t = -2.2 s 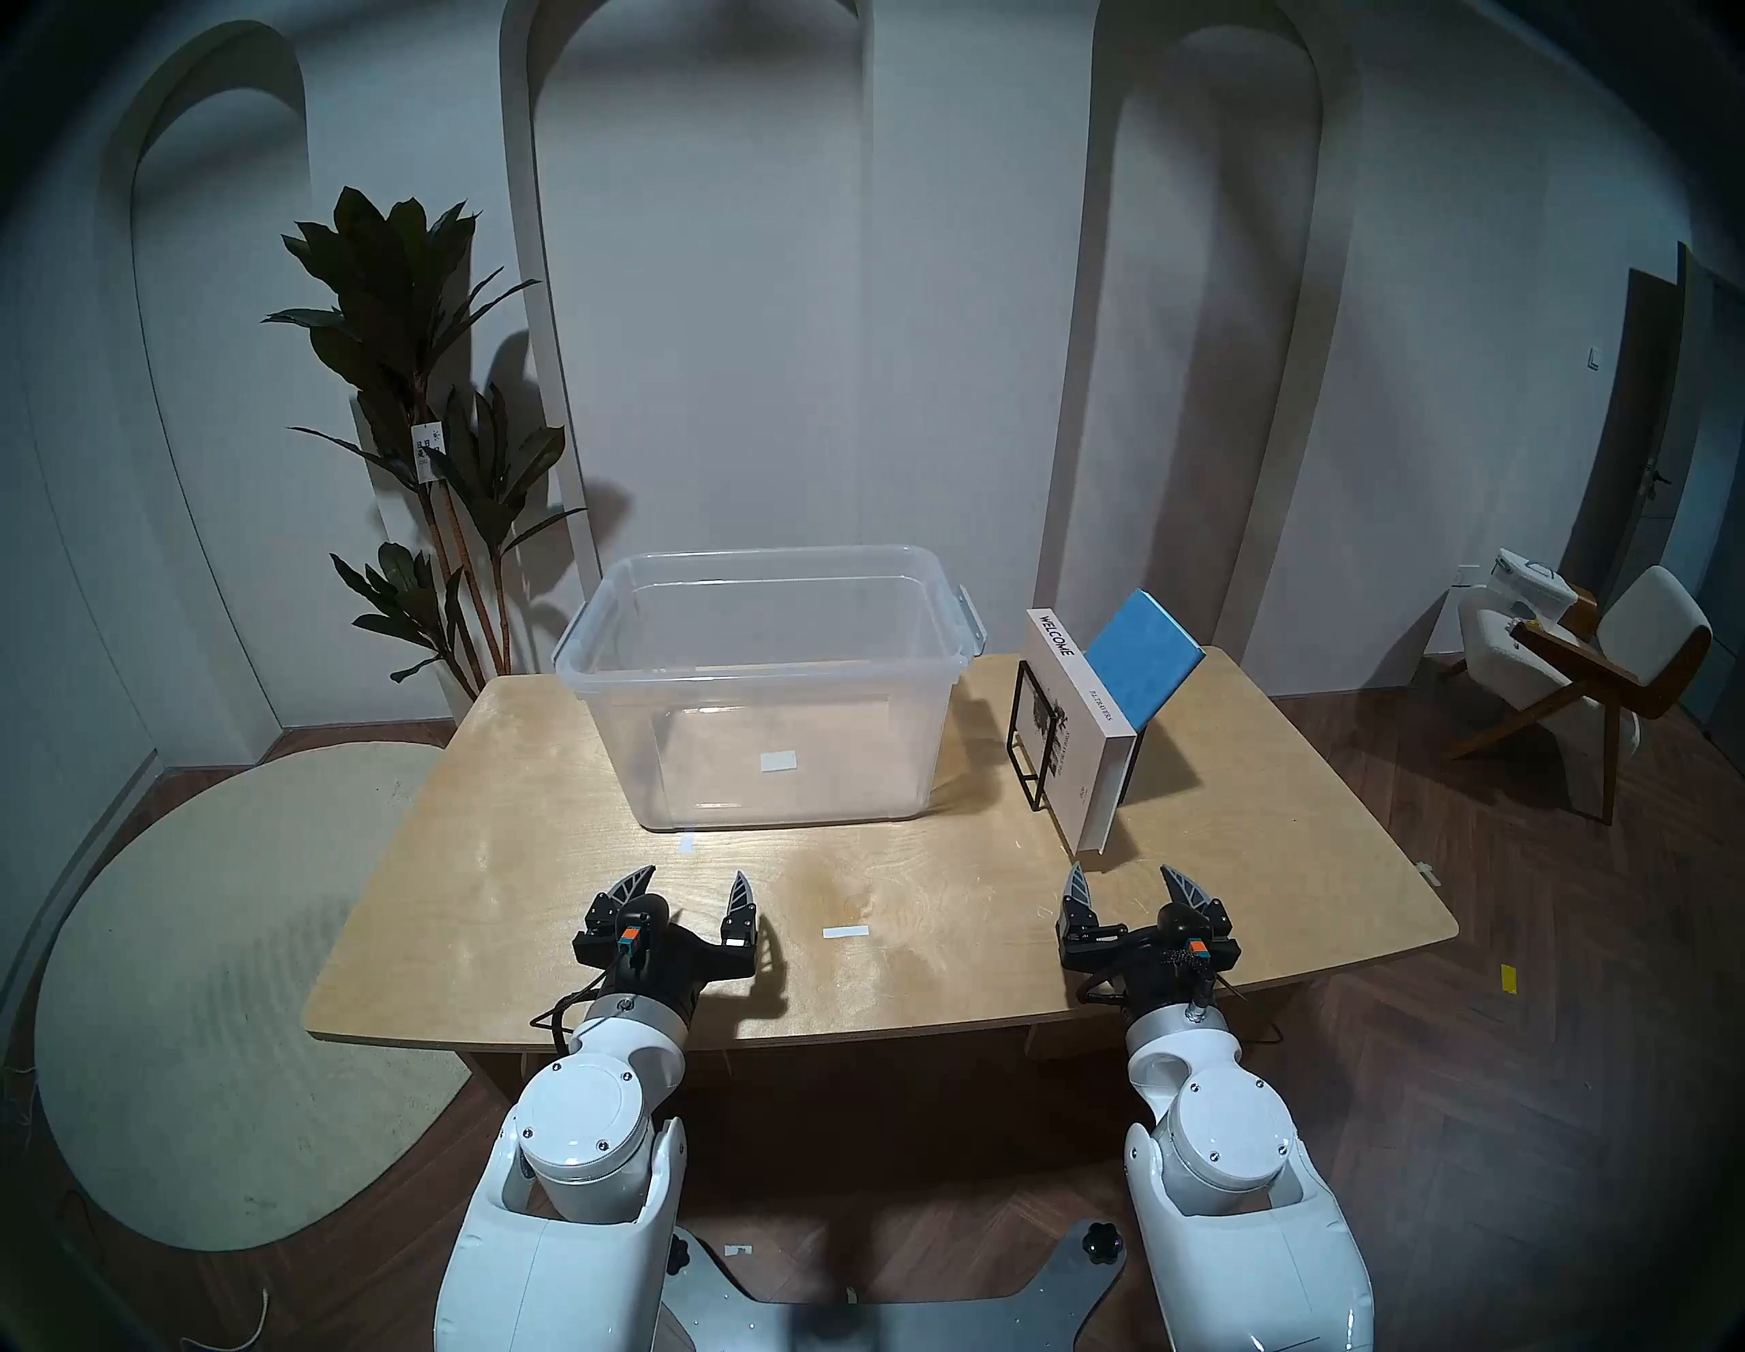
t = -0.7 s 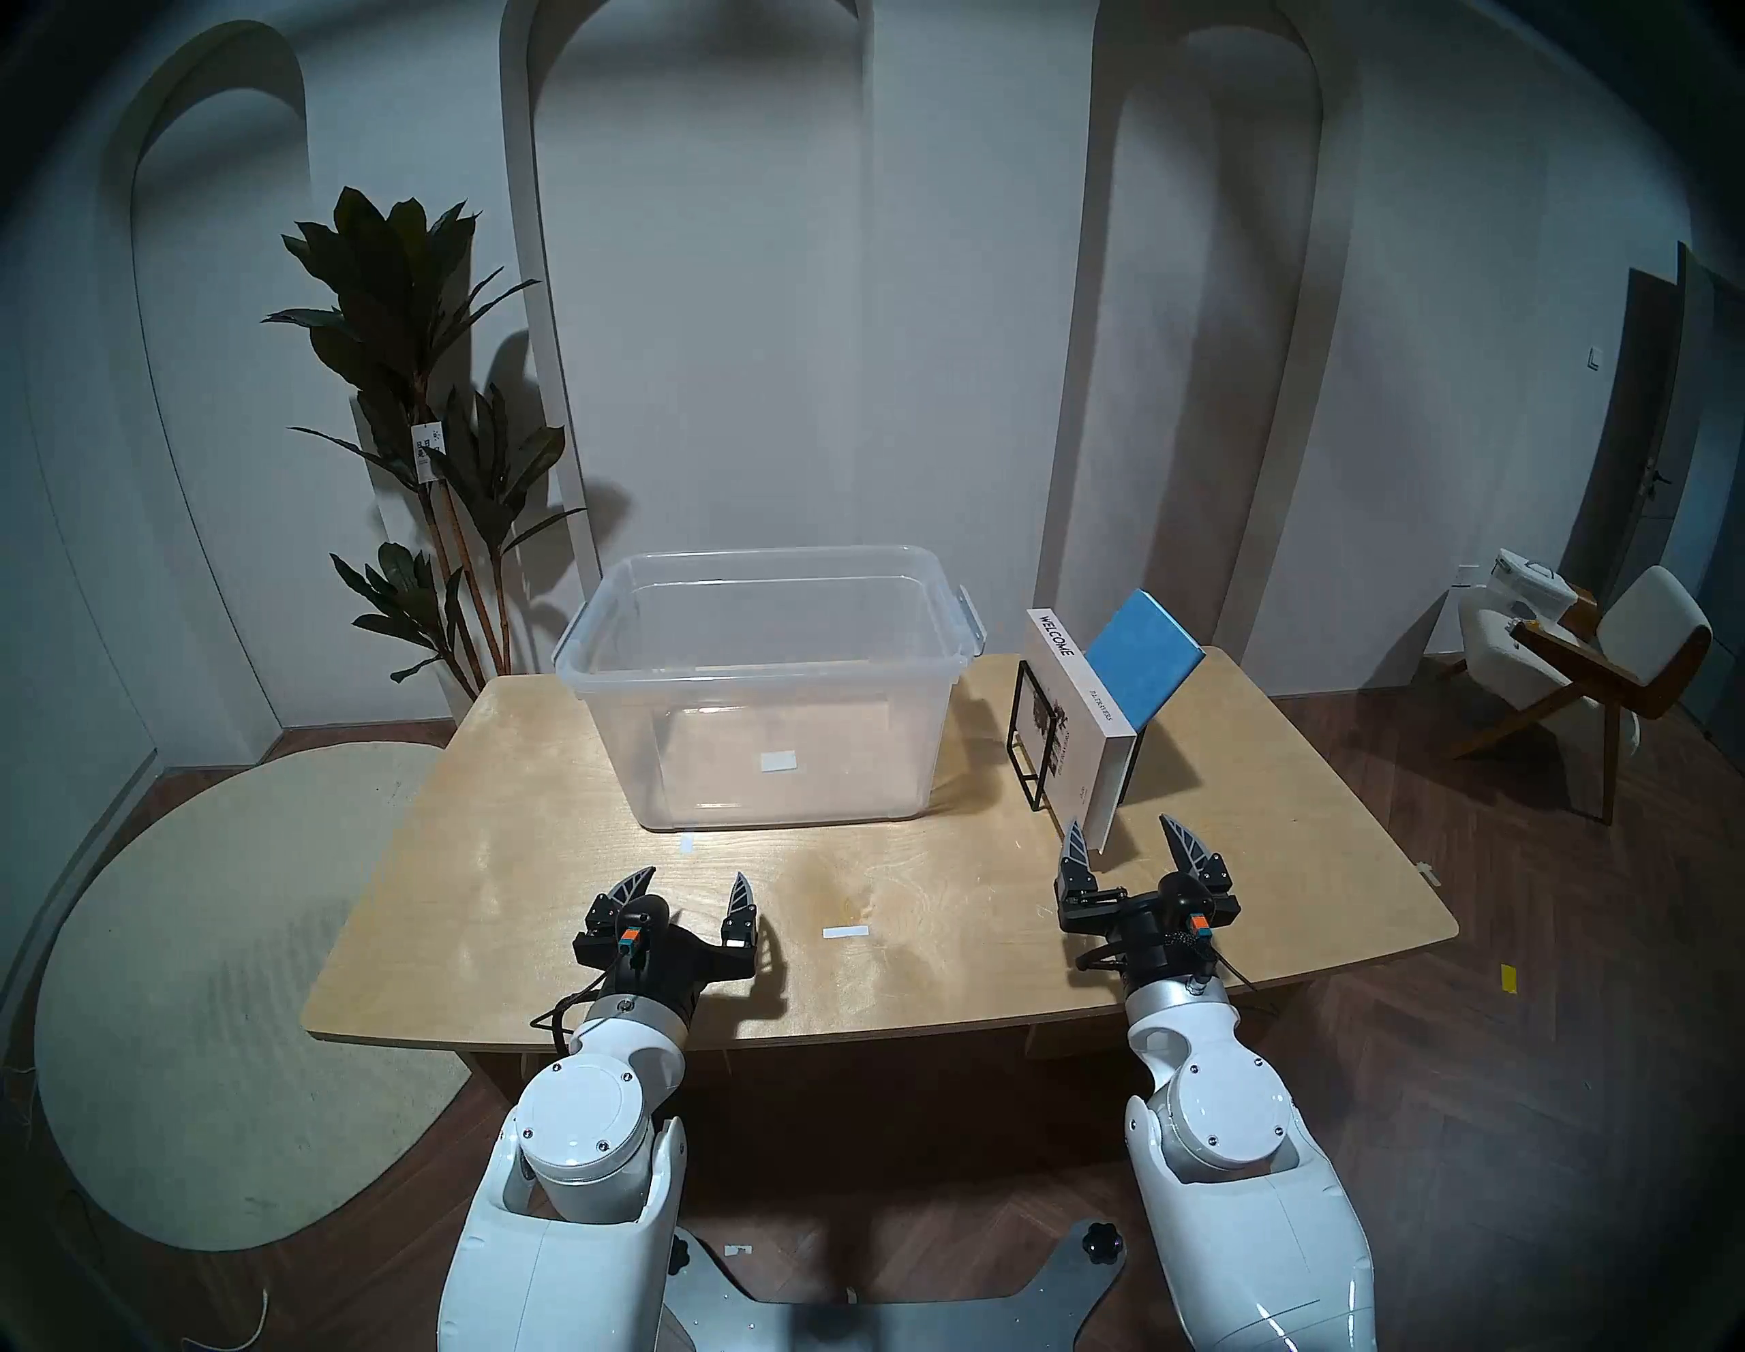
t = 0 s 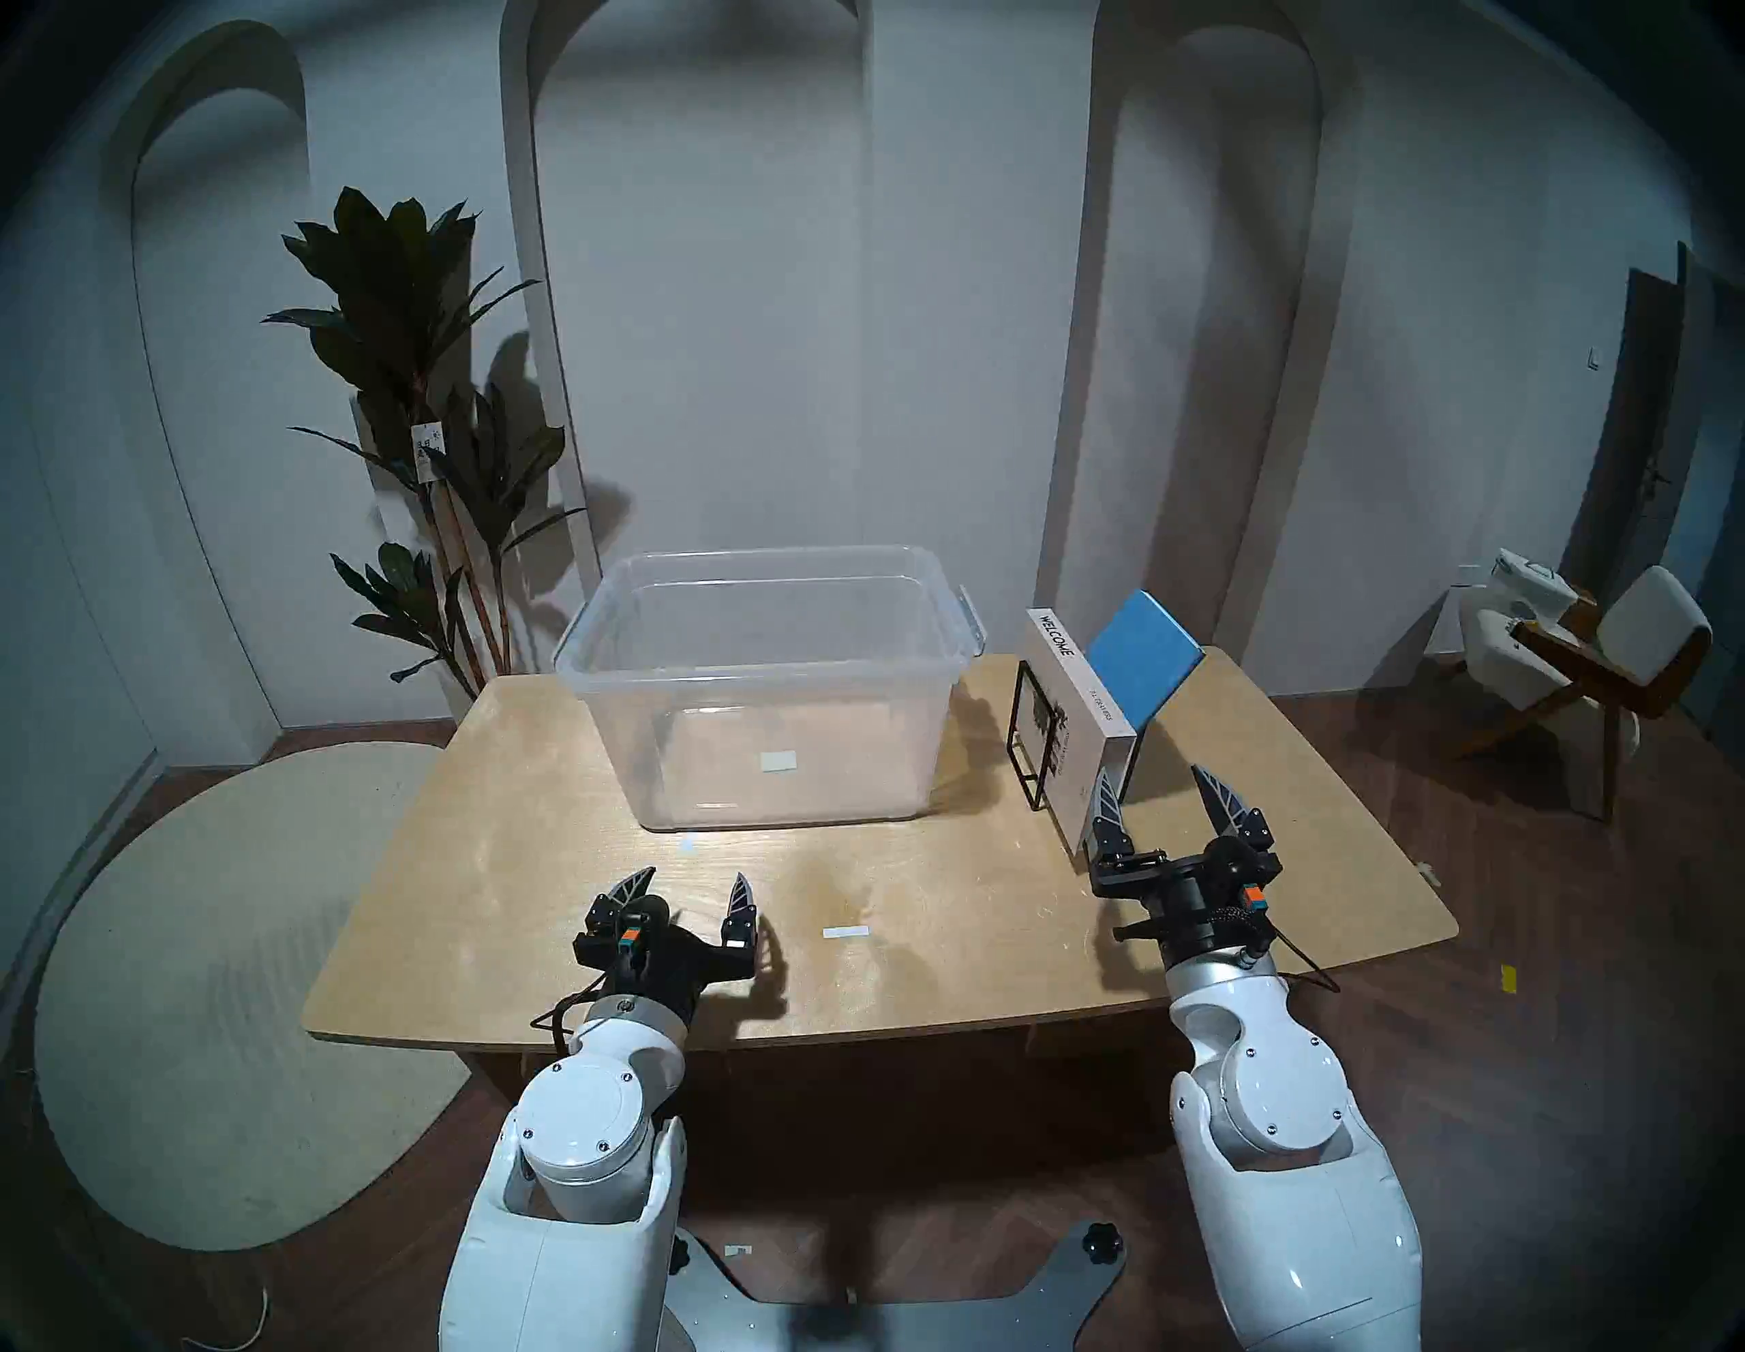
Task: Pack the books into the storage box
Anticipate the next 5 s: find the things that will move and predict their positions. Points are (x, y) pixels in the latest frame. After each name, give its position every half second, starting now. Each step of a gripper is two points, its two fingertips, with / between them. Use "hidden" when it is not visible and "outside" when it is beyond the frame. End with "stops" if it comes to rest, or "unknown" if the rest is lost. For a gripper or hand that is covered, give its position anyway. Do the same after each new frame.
blue book: (1129, 687) (1129, 687) (1129, 687) (1129, 687) (1129, 687) (1129, 687) (1131, 687) (1133, 687) (1151, 687) (1160, 669) (1175, 582)
robot's right gripper: (1180, 763)/(1095, 768) (1236, 736)/(1150, 730) (1278, 728)/(1201, 703) (1262, 712)/(1189, 685) (1231, 686)/(1160, 664) (1209, 674)/(1139, 656) (1206, 660)/(1137, 643) (1186, 650)/(1157, 642) (1186, 633)/(1179, 631) (1187, 609)/(1182, 607) (1199, 532)/(1193, 531)

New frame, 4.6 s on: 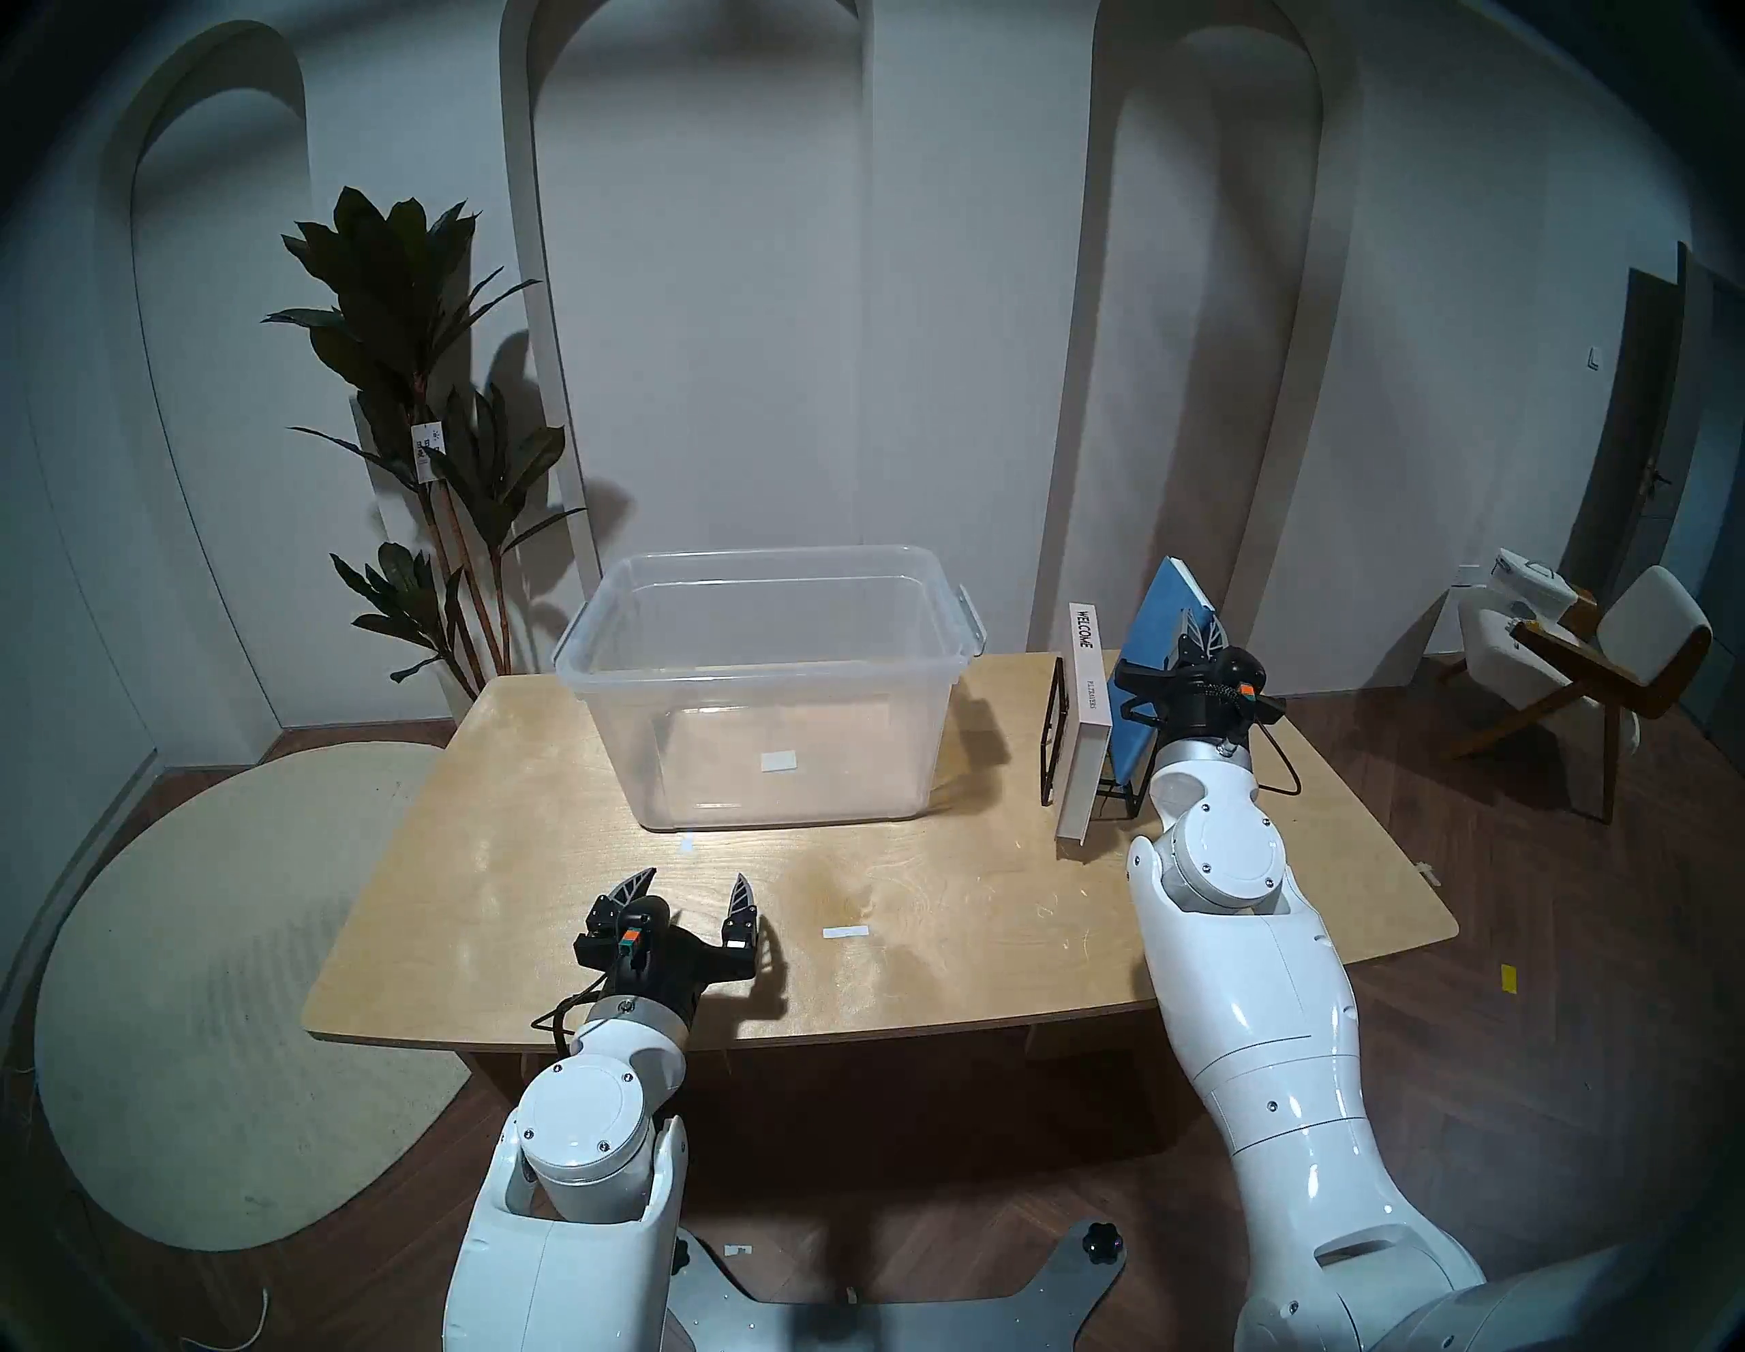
blue book: (1161, 665) (1178, 561) (1110, 453) (1019, 384) (928, 451) (883, 514) (850, 542) (832, 559) (849, 620) (880, 700) (886, 700)
robot's right gripper: (1186, 605)/(1180, 604) (1208, 501)/(1202, 499) (1208, 337)/(1201, 336) (1012, 303)/(1006, 307) (871, 387)/(868, 394) (817, 457)/(815, 463) (748, 474)/(747, 479) (741, 513)/(740, 518) (735, 509)/(734, 515) (770, 390)/(741, 473) (866, 335)/(806, 408)

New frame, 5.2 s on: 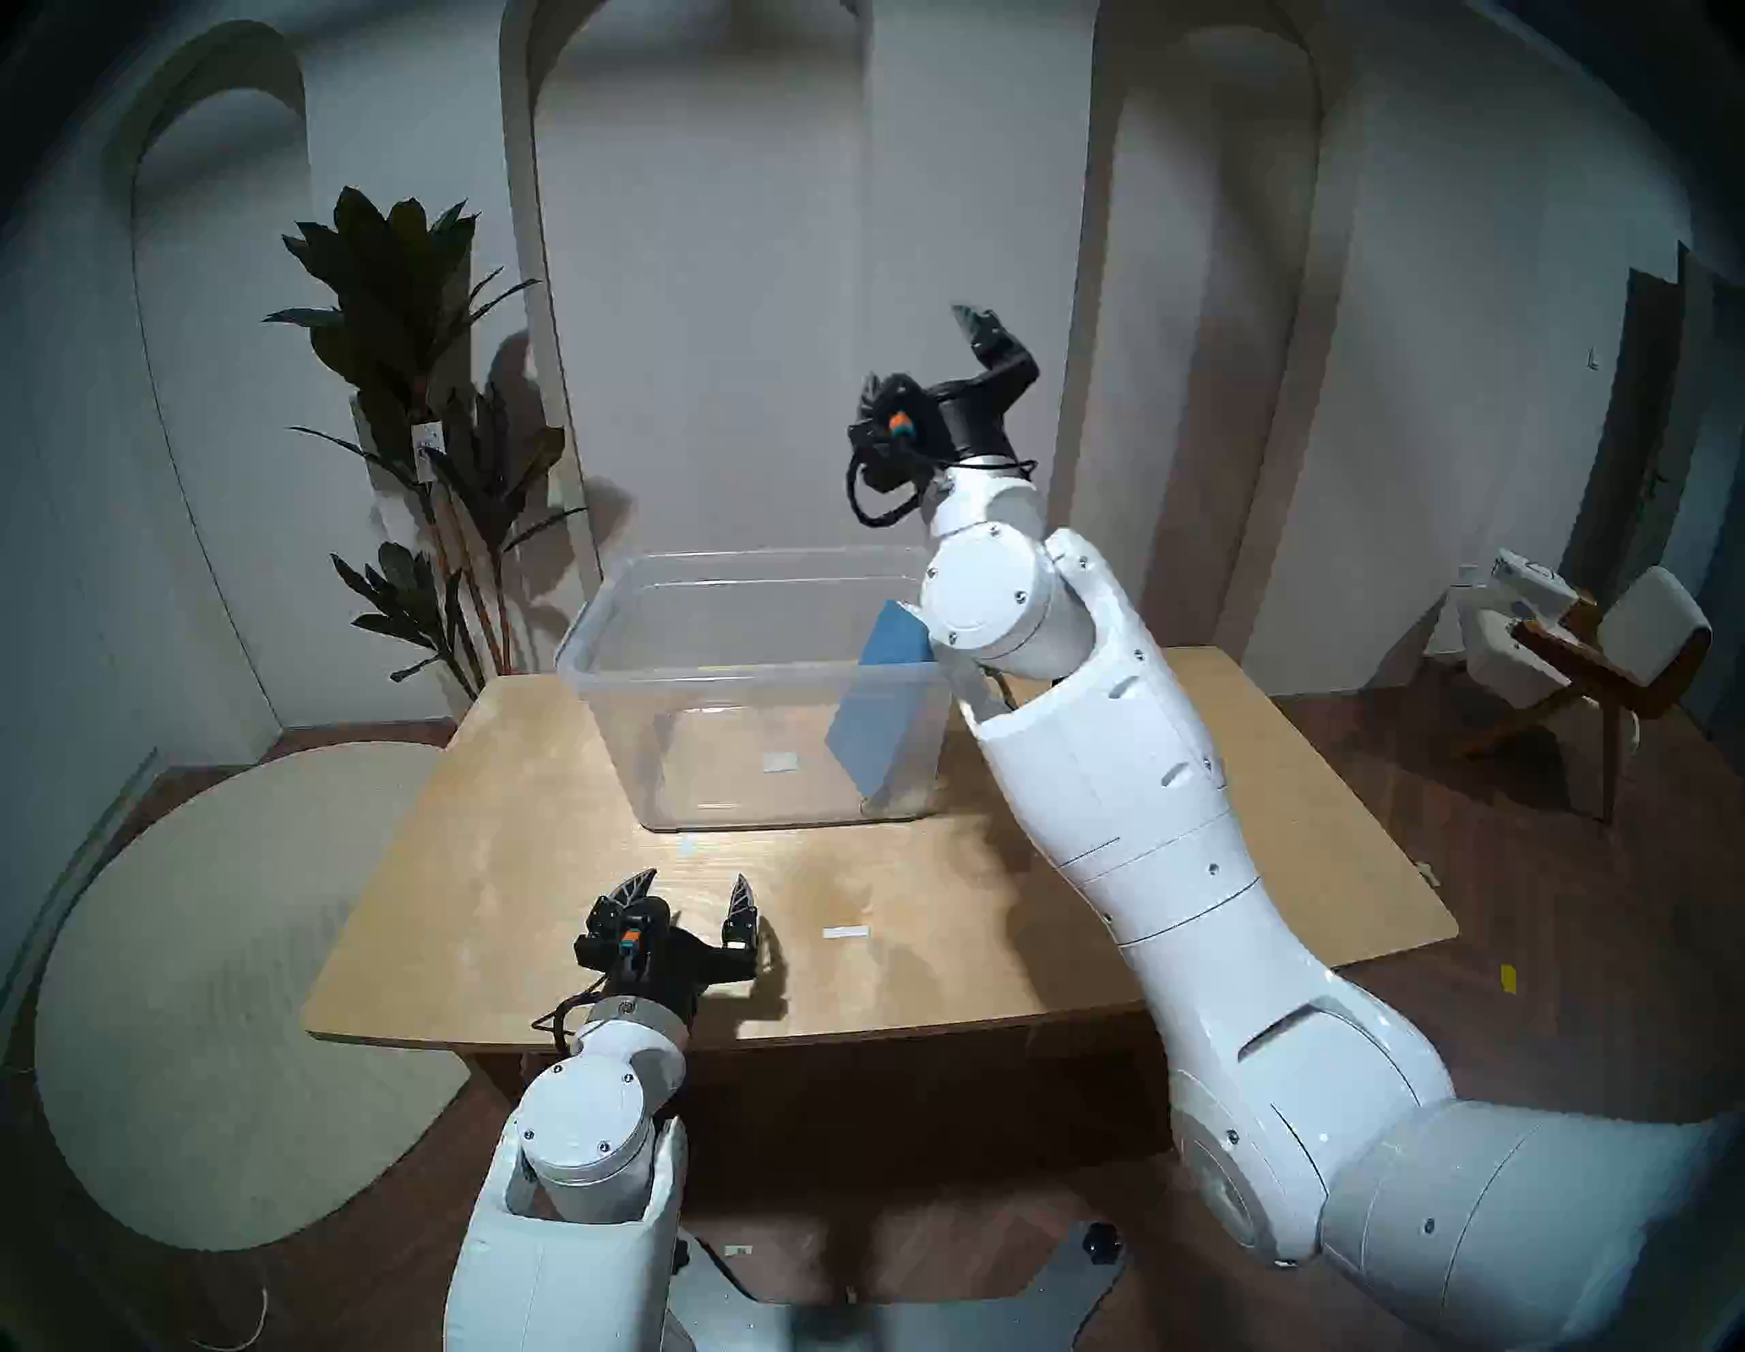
robot's left gripper: (648, 876)/(730, 881) (648, 877)/(730, 882) (649, 880)/(731, 885) (650, 881)/(732, 887) (719, 858)/(800, 873) (833, 849)/(912, 877) (890, 838)/(968, 872) (902, 815)/(981, 843) (942, 830)/(1025, 847) (972, 800)/(1059, 801) (995, 785)/(1079, 783)
robot's right gripper: (939, 306)/(864, 369) (1199, 300)/(1098, 334) (1413, 418)/(1309, 426) (1532, 622)/(1441, 616) (1508, 789)/(1429, 782) (1496, 794)/(1424, 789) (1451, 782)/(1385, 782) (1466, 737)/(1404, 741) (1465, 735)/(1405, 743) (1464, 727)/(1405, 737) (1465, 716)/(1407, 728)

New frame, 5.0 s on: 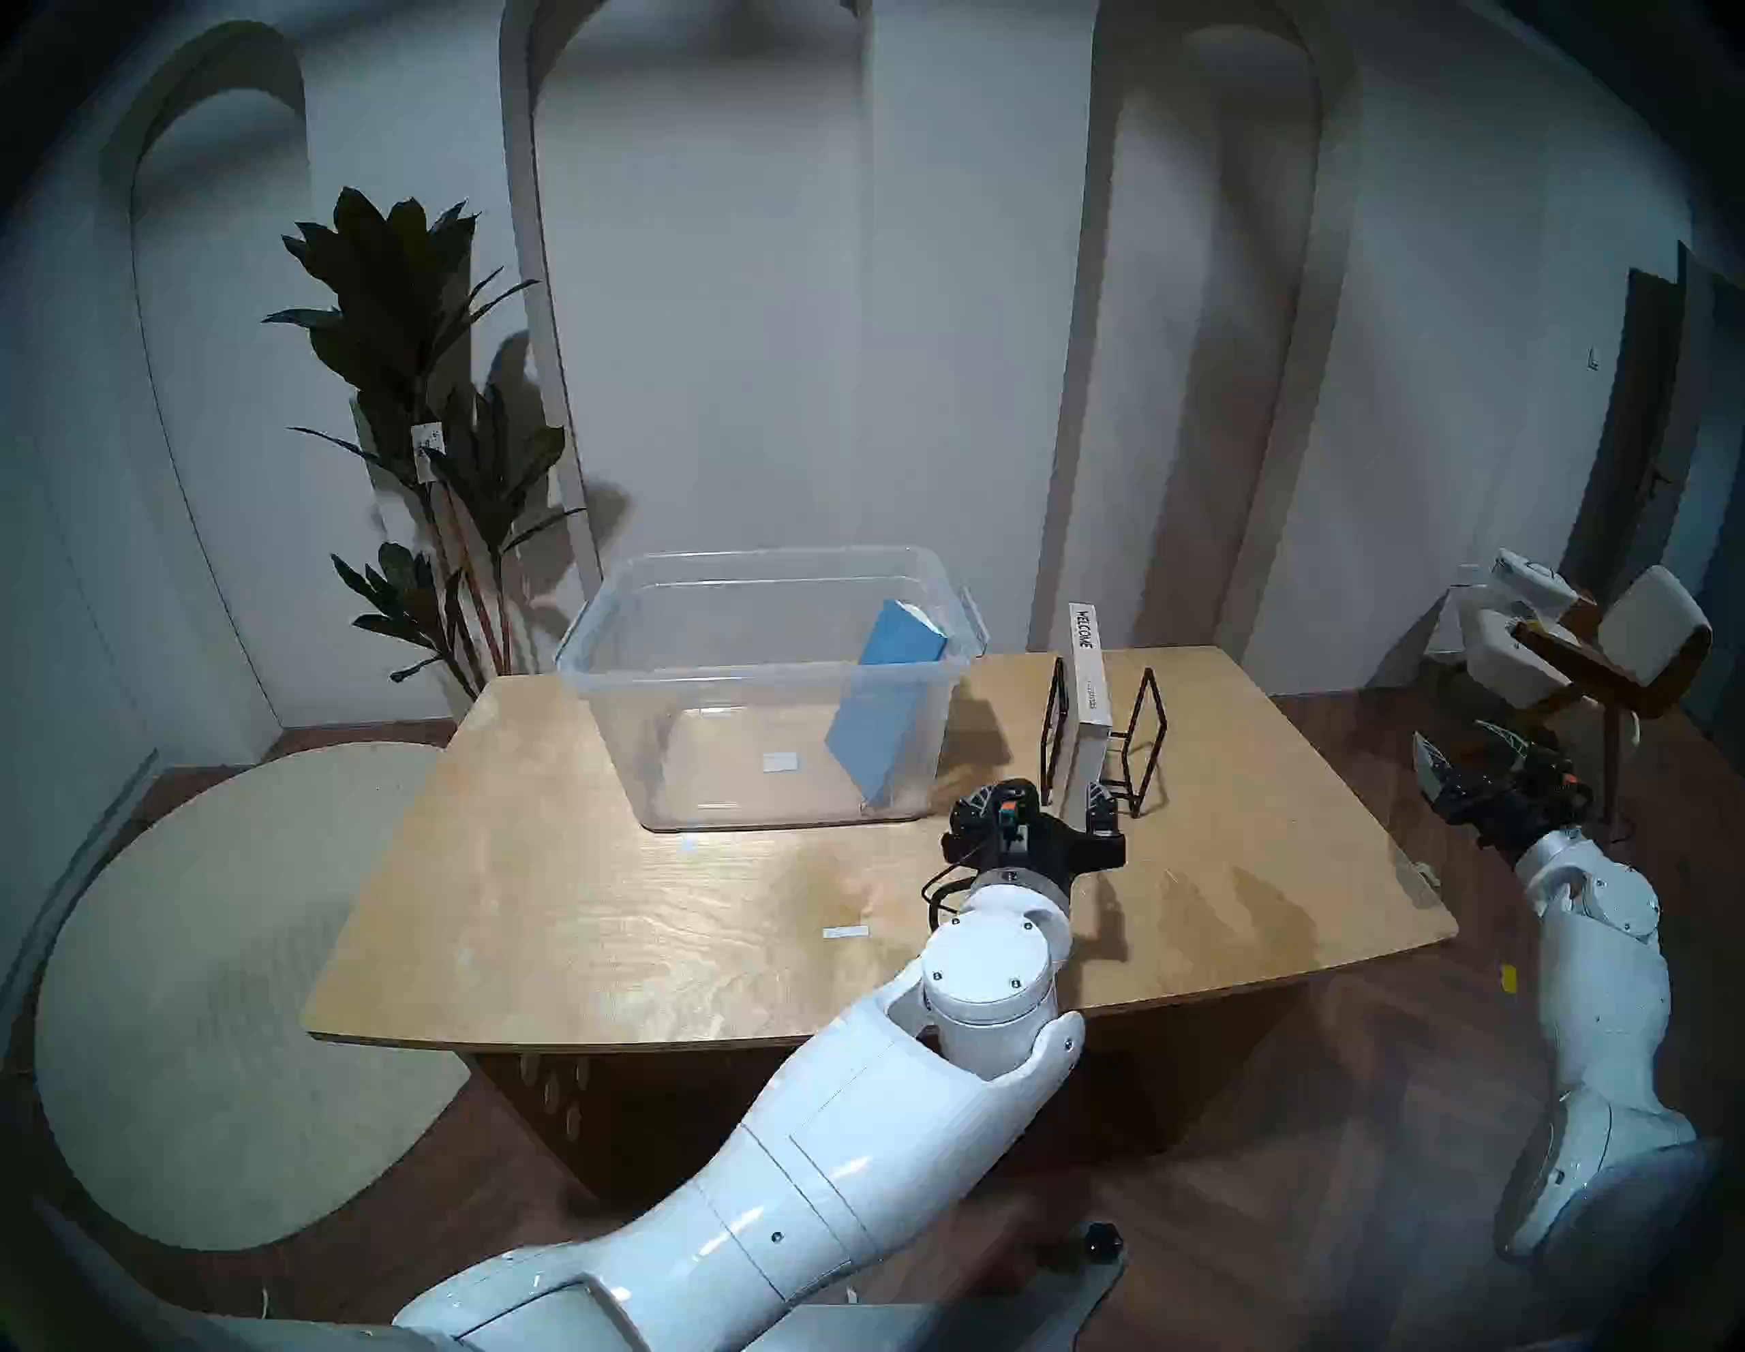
white Welcome book: (1082, 722) (1082, 722) (1082, 722) (1082, 722) (1080, 721) (1075, 699) (1086, 618) (1007, 517) (918, 442) (819, 472) (821, 507)
robot's left gripper: (995, 785)/(1079, 783) (1063, 761)/(1152, 768) (1031, 779)/(1115, 791) (1037, 758)/(1118, 769) (1025, 743)/(1103, 752) (1025, 738)/(1091, 743) (1077, 656)/(1102, 660) (1059, 544)/(1088, 548) (888, 498)/(916, 499) (798, 526)/(825, 532) (788, 545)/(815, 551)

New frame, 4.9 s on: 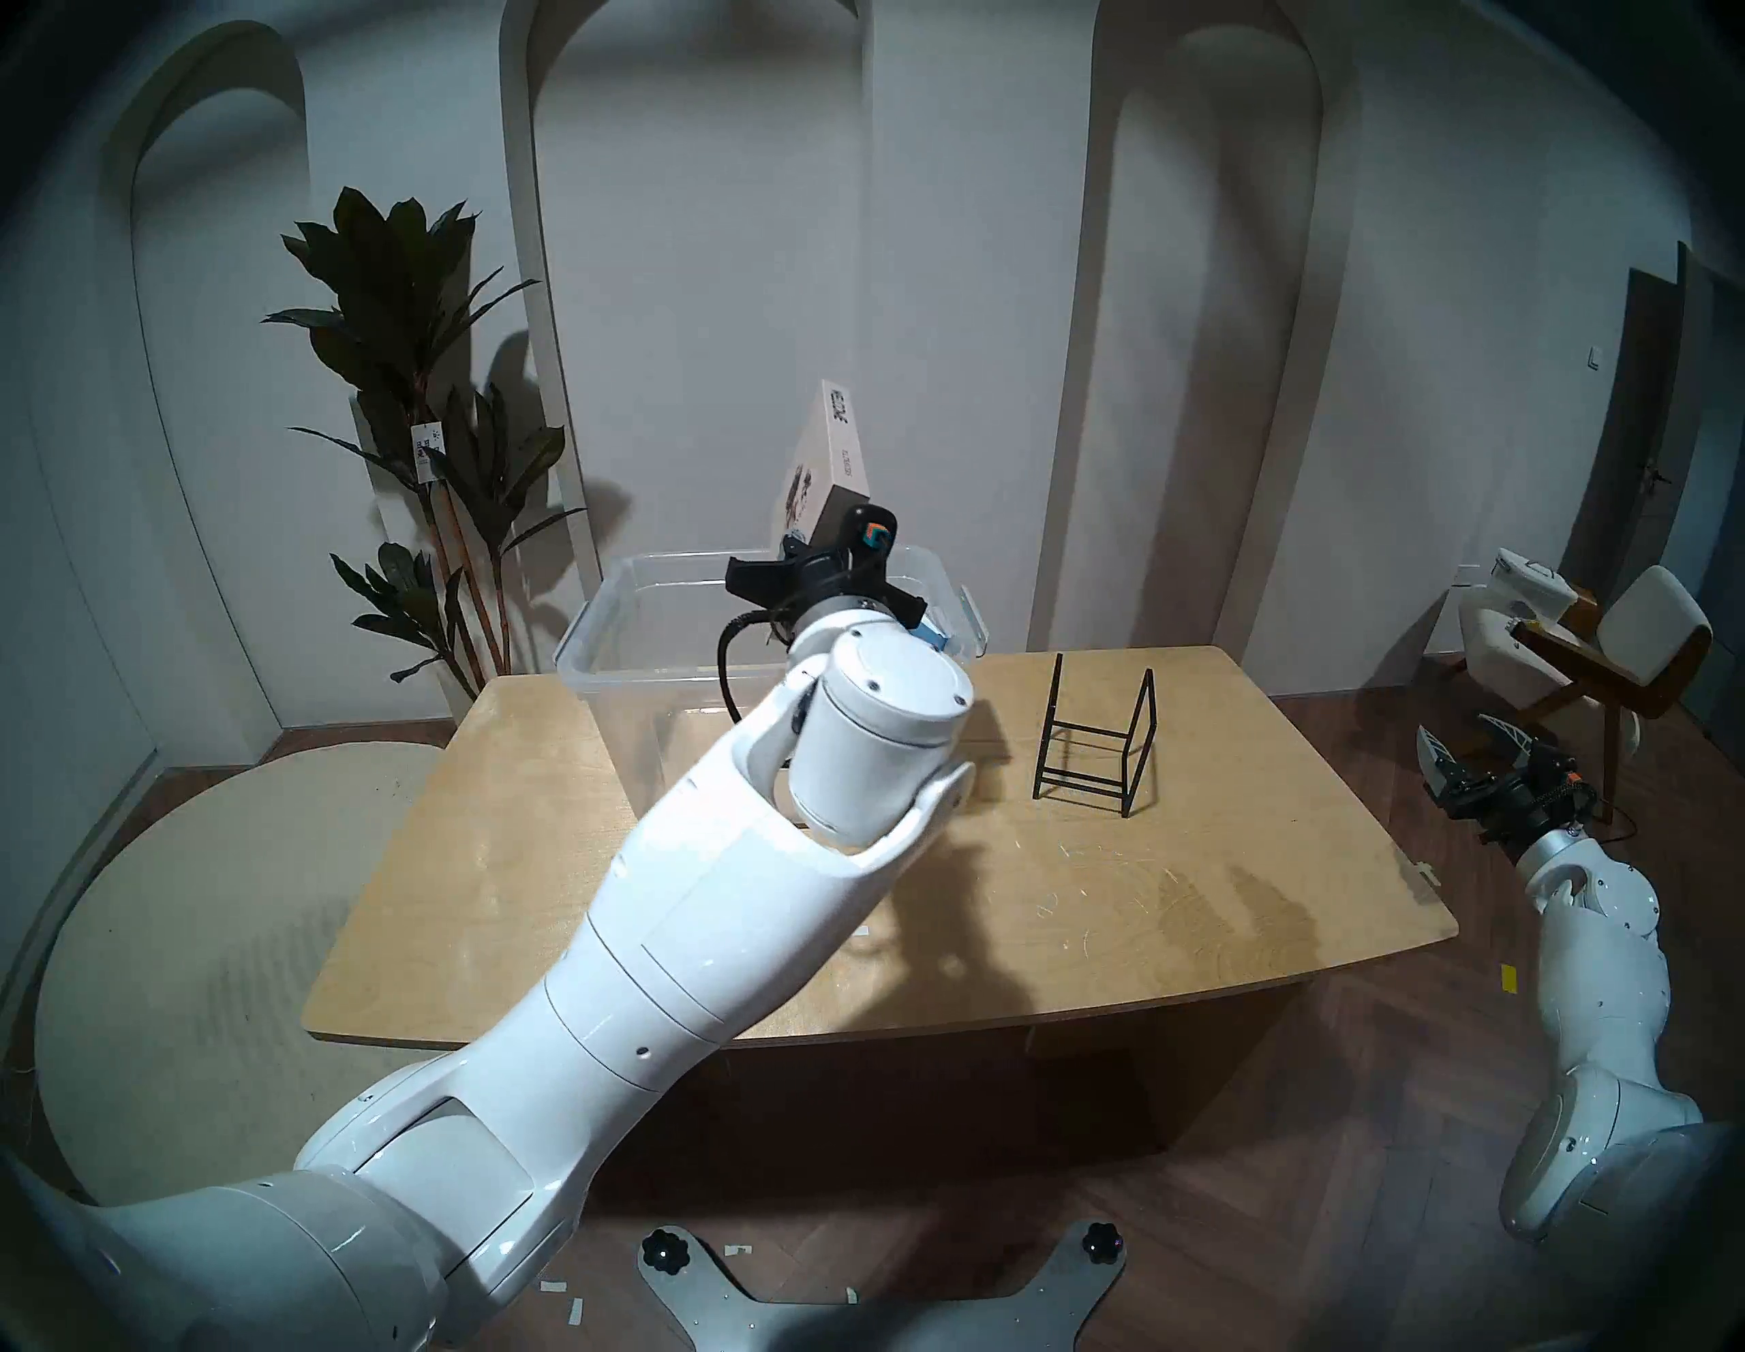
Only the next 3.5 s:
white Welcome book: (821, 507) hidden hidden hidden hidden (804, 668) stops
robot's left gripper: (789, 532)/(816, 538) (783, 565)/(809, 572) (746, 542)/(828, 563) (709, 444)/(803, 478) (626, 437)/(724, 482) (466, 437)/(571, 480) (344, 493)/(457, 522) (329, 549)/(440, 560)
robot's right gripper: (1470, 709)/(1411, 721) (1470, 708)/(1412, 720) (1470, 708)/(1412, 720) (1470, 708)/(1412, 720) (1447, 695)/(1389, 711) (1416, 616)/(1358, 641) (1370, 539)/(1312, 565) (1327, 514)/(1265, 531)

